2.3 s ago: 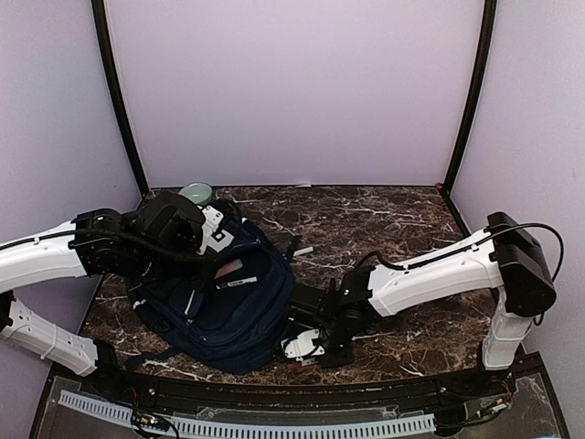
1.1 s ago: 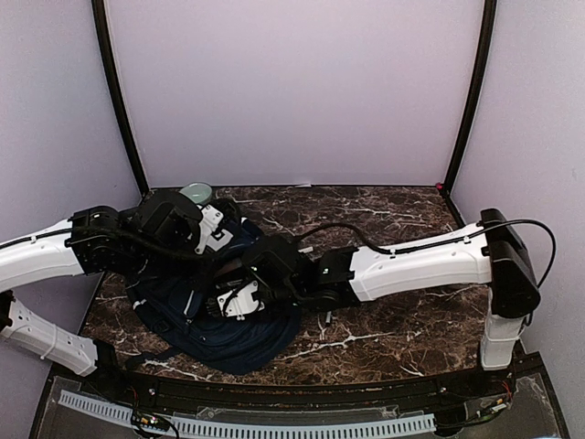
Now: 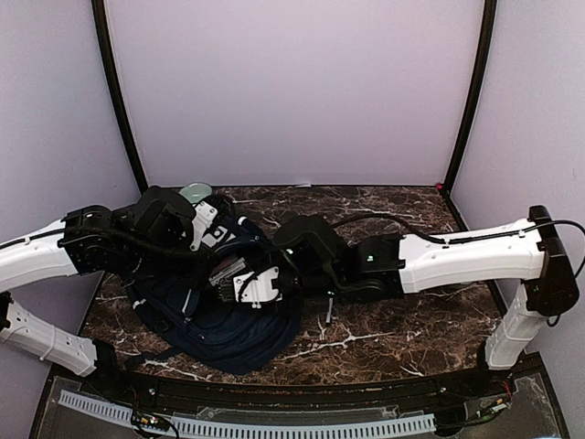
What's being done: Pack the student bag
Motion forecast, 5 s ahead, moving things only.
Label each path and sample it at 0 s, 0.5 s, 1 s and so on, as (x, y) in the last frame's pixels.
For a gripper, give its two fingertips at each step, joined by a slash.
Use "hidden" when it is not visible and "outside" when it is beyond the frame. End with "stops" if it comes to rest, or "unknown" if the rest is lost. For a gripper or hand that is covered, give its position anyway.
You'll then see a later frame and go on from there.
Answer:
white marker with black cap: (329, 312) (328, 312) (326, 313) (322, 309) (316, 306) (322, 315) (325, 320) (320, 323) (311, 328) hidden hidden
right gripper: (243, 299)/(242, 288) (289, 310)/(287, 300) (335, 322)/(333, 313) (331, 314)/(329, 307) (327, 306)/(326, 300) (340, 315)/(337, 307) (340, 321)/(338, 313) (331, 324)/(330, 318) (306, 325)/(304, 320) (251, 313)/(250, 307) (231, 302)/(230, 295)

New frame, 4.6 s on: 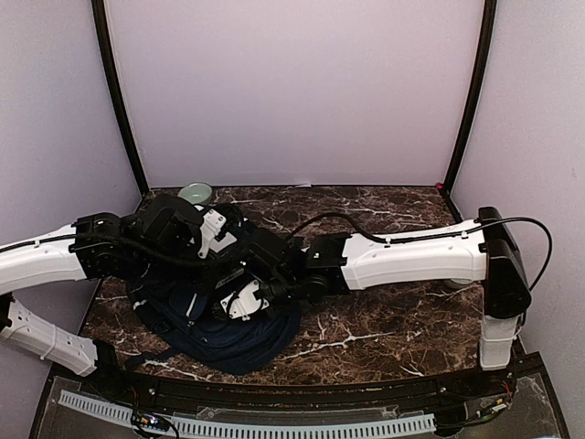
white marker with purple cap: (299, 252) (299, 252) hidden (299, 252) (299, 252) (297, 251) (305, 259) (336, 284) (335, 284) (333, 282) (323, 281)
right gripper: (236, 309)/(234, 304) (230, 299)/(229, 292) (296, 323)/(293, 312) (316, 277)/(314, 268) (311, 259)/(310, 252) (307, 254)/(307, 248) (321, 264)/(320, 258) (357, 291)/(356, 284) (352, 290)/(351, 283) (344, 287)/(343, 280) (332, 285)/(331, 279)

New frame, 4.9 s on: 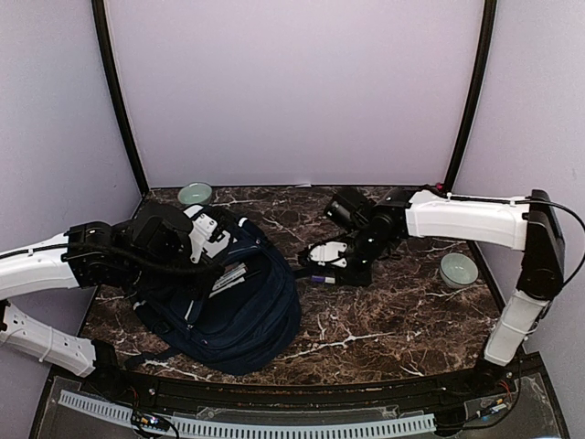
white marker with purple cap: (330, 280) (292, 284) hidden hidden hidden hidden hidden hidden hidden hidden hidden
left gripper: (204, 288)/(208, 284) (204, 288)/(208, 284) (204, 288)/(208, 284) (200, 290)/(206, 283) (183, 298)/(200, 278) (171, 332)/(189, 317) (185, 351)/(198, 341) (196, 355)/(204, 348) (205, 354)/(209, 350) (218, 356)/(223, 352) (243, 352)/(248, 348)
right gripper: (337, 284)/(336, 278) (281, 300)/(280, 294) (233, 314)/(232, 307) (225, 308)/(224, 301) (271, 330)/(269, 320) (259, 297)/(256, 287) (235, 277)/(233, 270) (236, 282)/(235, 277) stops

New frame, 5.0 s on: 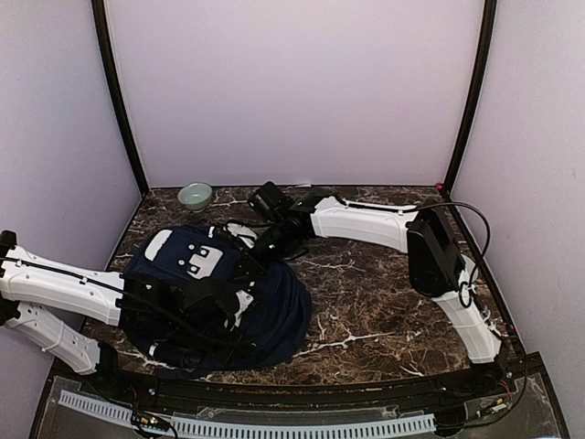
left gripper: (247, 351)/(251, 348) (278, 347)/(281, 342) (261, 351)/(278, 341) (241, 354)/(264, 344) (235, 351)/(255, 342) (242, 345)/(250, 338) (240, 339)/(245, 333) (242, 331)/(247, 325) (243, 324)/(248, 319) (241, 319)/(247, 314) (241, 319)/(247, 314)
right gripper: (236, 280)/(234, 275) (260, 267)/(256, 260) (310, 270)/(306, 263) (319, 302)/(316, 294) (309, 319)/(306, 310) (294, 330)/(291, 321) (295, 333)/(292, 328) (296, 336)/(293, 330) (294, 328)/(290, 321) (293, 316)/(285, 307) (279, 320)/(276, 313)

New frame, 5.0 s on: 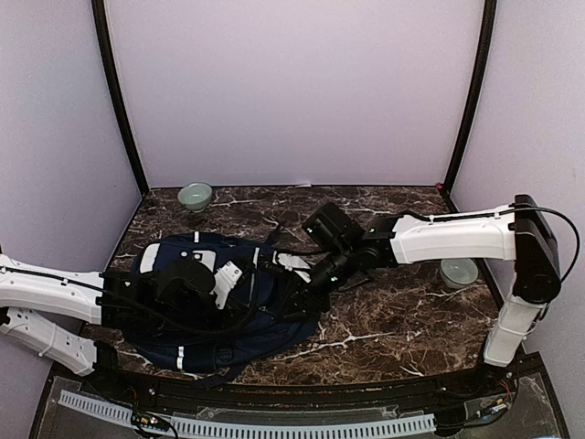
navy blue backpack: (218, 303) (218, 303) (218, 303) (221, 303) (225, 305) (254, 311) (260, 309) (254, 307) stops
left gripper: (241, 319)/(247, 314) (241, 319)/(247, 314) (241, 317)/(247, 312) (245, 320)/(251, 315) (254, 328)/(260, 322) (265, 360)/(272, 355) (246, 367)/(254, 362) (249, 363)/(258, 356) (279, 360)/(290, 352) (287, 364)/(297, 357) (287, 371)/(294, 365)
right gripper: (279, 320)/(276, 313) (273, 317)/(272, 312) (273, 313)/(271, 308) (287, 306)/(285, 302) (309, 287)/(308, 284) (338, 294)/(336, 290) (334, 317)/(332, 312) (322, 330)/(321, 325) (338, 317)/(336, 313) (339, 296)/(337, 292) (331, 277)/(329, 273)

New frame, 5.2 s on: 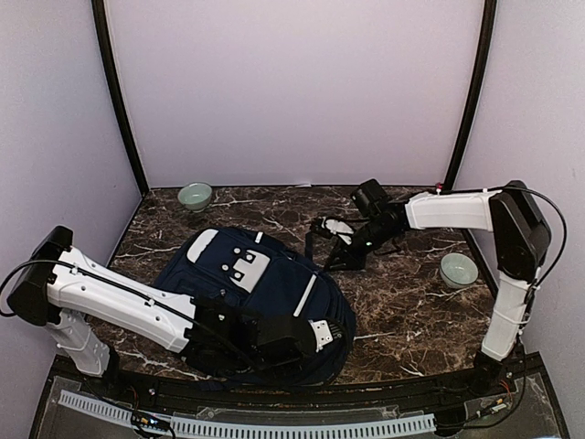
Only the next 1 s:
left gripper: (289, 374)/(296, 369) (281, 350)/(301, 335) (186, 245)/(200, 240)
right gripper: (325, 271)/(324, 267) (376, 209)/(369, 200) (430, 177)/(423, 167)

